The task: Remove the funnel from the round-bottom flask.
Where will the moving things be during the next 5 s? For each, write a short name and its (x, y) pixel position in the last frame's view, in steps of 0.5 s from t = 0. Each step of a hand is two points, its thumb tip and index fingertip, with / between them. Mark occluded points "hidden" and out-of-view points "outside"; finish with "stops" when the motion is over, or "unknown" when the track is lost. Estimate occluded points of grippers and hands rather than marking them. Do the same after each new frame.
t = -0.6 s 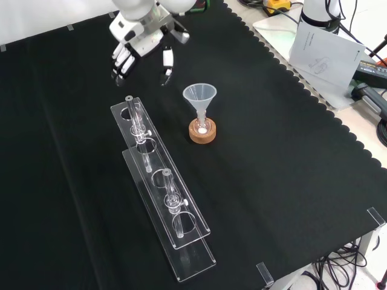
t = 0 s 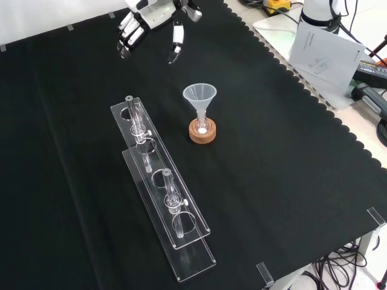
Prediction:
translucent plastic funnel: (200, 100) (200, 100) (200, 100) (200, 100) (200, 100) (200, 100) (200, 100) (200, 100) (200, 100) (204, 95) (204, 84)
white five-fingered robot hand: (170, 62)/(124, 56) (200, 64)/(149, 59) (229, 66)/(174, 62) (240, 72)/(183, 70) (237, 80)/(181, 80) (234, 89)/(179, 90) (233, 95)/(178, 98) (229, 99)/(177, 101) (223, 103)/(175, 105) (222, 100)/(180, 100) (222, 92)/(181, 88)

